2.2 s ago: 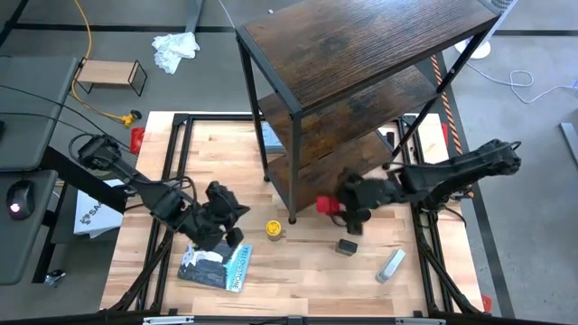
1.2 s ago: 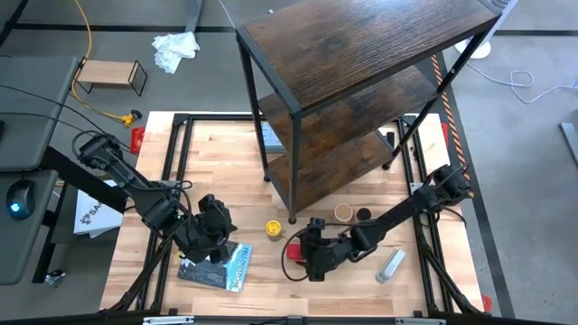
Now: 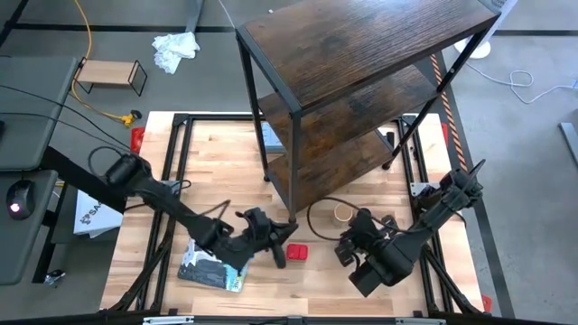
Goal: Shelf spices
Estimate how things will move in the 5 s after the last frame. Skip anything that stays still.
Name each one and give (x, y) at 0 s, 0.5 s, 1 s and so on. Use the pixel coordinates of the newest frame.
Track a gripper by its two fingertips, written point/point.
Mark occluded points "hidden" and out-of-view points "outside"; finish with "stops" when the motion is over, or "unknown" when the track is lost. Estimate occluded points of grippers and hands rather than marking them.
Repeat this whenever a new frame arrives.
three-tier wooden shelf: (357, 97) (355, 96) (352, 91) (339, 81) (330, 79) (325, 79) (325, 79) (325, 79) (323, 80) (314, 81) (304, 82)
robot's left gripper: (298, 223)/(298, 223) (314, 200)/(314, 200) (293, 185)/(293, 185) (270, 156)/(270, 156) (247, 145)/(247, 145) (238, 171)/(238, 171) (246, 170)/(246, 170) (268, 155)/(268, 155) (269, 138)/(269, 138) (265, 131)/(265, 131) (242, 121)/(242, 121)
robot's right gripper: (353, 228)/(353, 228) (358, 219)/(358, 219) (360, 217)/(360, 217) (359, 215)/(359, 215) (362, 227)/(362, 227) (354, 234)/(354, 234) (346, 224)/(346, 224) (342, 223)/(342, 223) (338, 224)/(338, 224) stops

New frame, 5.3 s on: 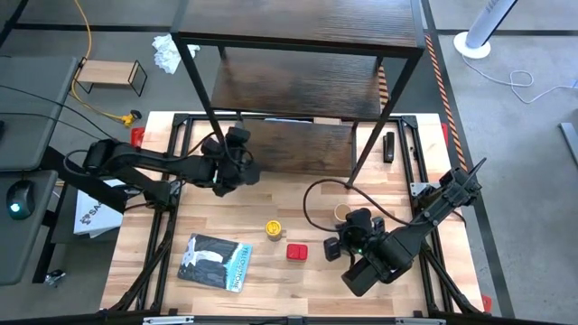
robot's left gripper: (239, 122)/(239, 122) (248, 169)/(248, 169) (217, 174)/(217, 174) (210, 179)/(210, 179) (209, 170)/(209, 170) (208, 160)/(208, 160) (217, 173)/(217, 173) (217, 174)/(217, 174) (222, 187)/(222, 187) (240, 239)/(241, 244) (244, 243)/(246, 245)
robot's right gripper: (337, 226)/(337, 226) (366, 243)/(366, 243) (264, 237)/(264, 237) (311, 213)/(311, 213) (383, 203)/(383, 203) (374, 160)/(374, 160) (360, 176)/(360, 176) (358, 165)/(358, 165) (351, 175)/(351, 175) (357, 234)/(357, 234) (389, 234)/(389, 234)

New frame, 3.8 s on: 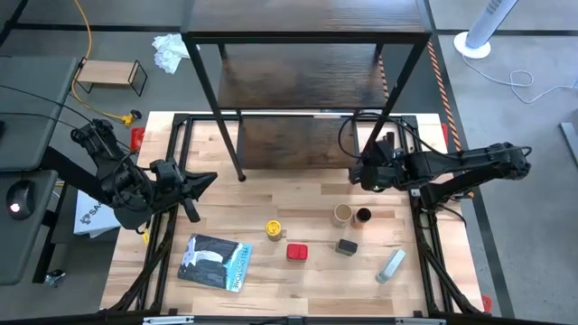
robot's left gripper: (217, 174)/(217, 174) (233, 229)/(233, 230) (242, 252)/(243, 262) (247, 243)/(247, 243) (257, 257)/(257, 259) (279, 237)/(279, 240) (299, 239)/(299, 239) (282, 230)/(282, 231) (272, 224)/(272, 224) (303, 245)/(303, 245) (301, 256)/(301, 256)
robot's right gripper: (361, 157)/(361, 157) (349, 214)/(349, 214) (380, 251)/(380, 251) (382, 228)/(382, 228) (382, 234)/(382, 234) (380, 237)/(380, 237) (378, 236)/(378, 236) (377, 236)/(377, 236) stops

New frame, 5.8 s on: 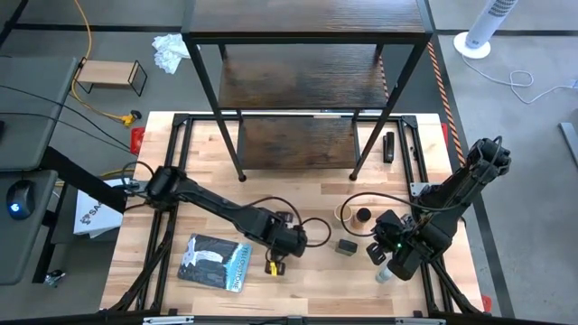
black rectangular spice tin: (346, 247) (346, 247) (346, 247) (346, 247) (346, 247) (346, 247) (346, 247) (346, 247) (346, 247) (326, 237) (316, 233)
robot's left gripper: (286, 248)/(286, 248) (280, 244)/(280, 244) (280, 244)/(280, 244) (280, 244)/(280, 244) (280, 244)/(280, 244) (281, 244)/(281, 244) (309, 259)/(309, 259) (305, 243)/(305, 243) (276, 236)/(276, 236) (289, 239)/(289, 239) (288, 241)/(288, 242)
robot's right gripper: (374, 237)/(374, 237) (374, 237)/(374, 237) (373, 237)/(373, 237) (373, 237)/(373, 237) (373, 237)/(373, 237) (373, 237)/(373, 237) (373, 238)/(373, 238) (369, 252)/(369, 252) (356, 256)/(356, 256) (335, 247)/(335, 247) (329, 237)/(329, 237)

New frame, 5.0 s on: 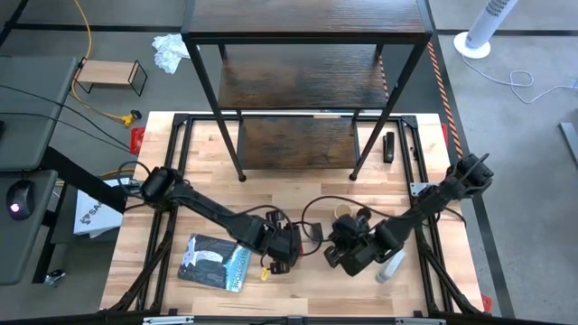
red-lidded spice container: (294, 248) (294, 248) (302, 262) (303, 265) (303, 265) (303, 265) (303, 265) (303, 265) (303, 265) (303, 265) hidden
black rectangular spice tin: (316, 233) (316, 233) (316, 233) (316, 233) (316, 233) (316, 233) (303, 239) (289, 249) stops
tan paper cup: (342, 215) (342, 215) (342, 215) (342, 215) hidden hidden (314, 226) (297, 236) (297, 236) (299, 236) (308, 237)
robot's left gripper: (288, 241)/(288, 242) (289, 237)/(289, 237) (300, 254)/(300, 254) (311, 236)/(311, 236) (288, 234)/(288, 234) (261, 250)/(261, 250) (240, 255)/(240, 255) (250, 259)/(250, 259) (280, 273)/(280, 273) (295, 272)/(295, 272) (323, 261)/(323, 261)
robot's right gripper: (329, 237)/(329, 237) (332, 233)/(332, 233) (365, 225)/(365, 225) (355, 222)/(355, 222) (354, 202)/(354, 202) (353, 204)/(353, 204) (309, 218)/(309, 218) (327, 242)/(327, 242) (349, 252)/(349, 252) (359, 252)/(359, 252) (348, 250)/(348, 250)

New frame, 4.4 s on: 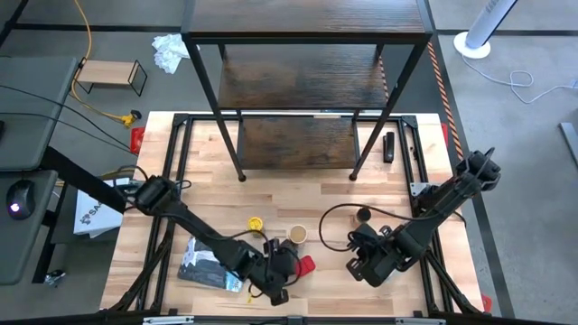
red-lidded spice container: (303, 265) hidden hidden (365, 229) hidden hidden hidden (365, 233) stops
yellow-lidded spice jar: (256, 227) (256, 227) (256, 227) (256, 227) (256, 227) (259, 229) (264, 234) (267, 238) (264, 247) stops
tan paper cup: (297, 236) (306, 236) (315, 237) (319, 237) hidden hidden hidden (284, 239) stops
robot's left gripper: (294, 273)/(294, 273) (325, 263)/(325, 263) (285, 219)/(285, 219) (263, 204)/(263, 204) (250, 225)/(250, 225) (223, 252)/(223, 252) (232, 222)/(232, 222) (268, 226)/(268, 226) (257, 201)/(257, 201) (208, 145)/(208, 145) (204, 138)/(204, 138)
robot's right gripper: (357, 253)/(357, 253) (355, 249)/(355, 249) (328, 254)/(328, 254) (348, 244)/(348, 244) (330, 237)/(330, 237) (297, 236)/(297, 236) (311, 229)/(311, 229) (319, 251)/(319, 251) (344, 206)/(344, 206) (362, 177)/(362, 177) (356, 165)/(356, 165)

